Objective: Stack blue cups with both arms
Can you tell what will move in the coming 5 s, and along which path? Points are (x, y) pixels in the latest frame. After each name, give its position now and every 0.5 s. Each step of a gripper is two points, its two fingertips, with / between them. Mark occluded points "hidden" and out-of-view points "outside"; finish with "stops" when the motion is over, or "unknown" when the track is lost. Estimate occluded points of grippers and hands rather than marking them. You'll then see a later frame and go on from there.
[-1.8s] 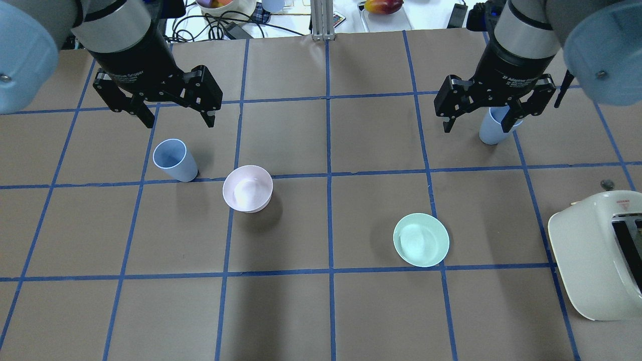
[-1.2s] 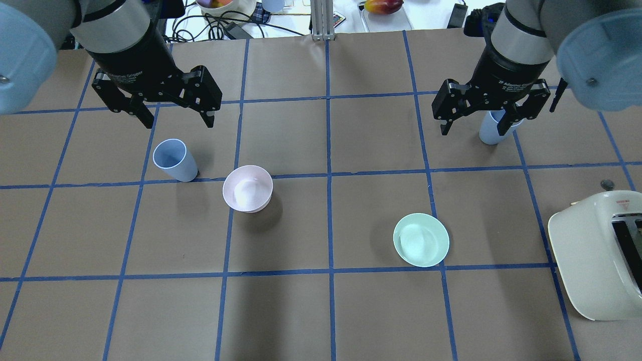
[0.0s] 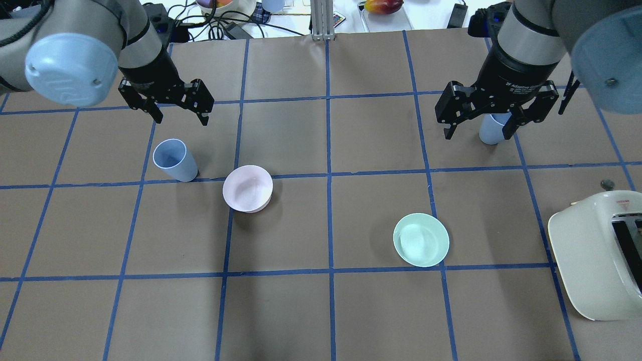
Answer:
blue cup: (176, 160) (176, 160) (176, 160) (173, 154) (184, 138) (220, 137) (269, 146) (318, 155) (326, 158) stops
blue cup: (501, 121) (501, 121) (501, 121) (501, 121) (501, 121) (500, 122) (500, 124) (500, 125) (500, 125) (481, 112) (465, 109)
robot's left gripper: (163, 122)/(204, 123) (167, 143)/(204, 147) (169, 151)/(199, 155) (184, 151)/(186, 151) (208, 124)/(209, 124) (277, 126)/(279, 125) (321, 133)/(323, 133) (338, 149)/(340, 148) (338, 153)/(340, 153) (339, 151)/(340, 151) (341, 159)/(343, 158)
robot's right gripper: (449, 135)/(502, 135) (449, 137)/(501, 137) (483, 104)/(529, 103) (505, 77)/(544, 72) (504, 90)/(540, 85) (503, 107)/(537, 103) (503, 122)/(530, 120) (512, 125)/(517, 125) (514, 124)/(515, 124) (496, 113)/(498, 113) (472, 108)/(475, 108)

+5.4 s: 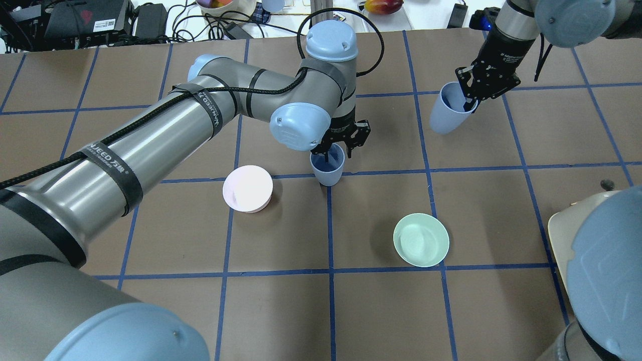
blue cup: (452, 107) (431, 107) (385, 107) (338, 119) (329, 128) (328, 136) (327, 144) (327, 151) stops
robot's left gripper: (329, 158)/(345, 155) (289, 111)/(329, 102) (221, 79)/(271, 70) (168, 107)/(220, 106) (153, 101)/(204, 100) stops
robot's right gripper: (467, 110)/(470, 110) (451, 110)/(453, 110) (399, 111)/(401, 112) (354, 126)/(357, 126) (347, 134)/(349, 134) (346, 141)/(349, 141) (346, 147)/(348, 148) (341, 141)/(350, 143) (336, 121)/(374, 128) (384, 98)/(429, 100) (414, 99)/(465, 98)

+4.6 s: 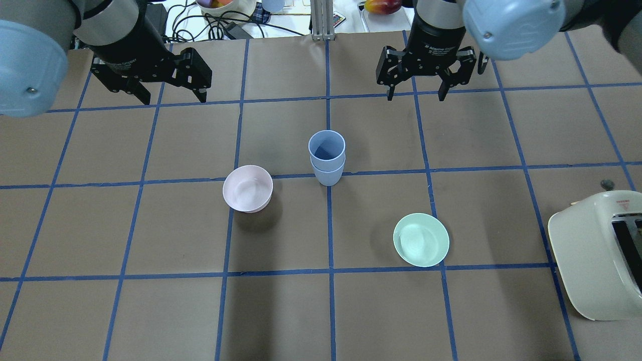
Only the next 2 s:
robot's right gripper: (390, 97)/(436, 98) (416, 102)/(467, 100) (421, 128)/(471, 125) (435, 132)/(487, 128) (440, 132)/(493, 128)

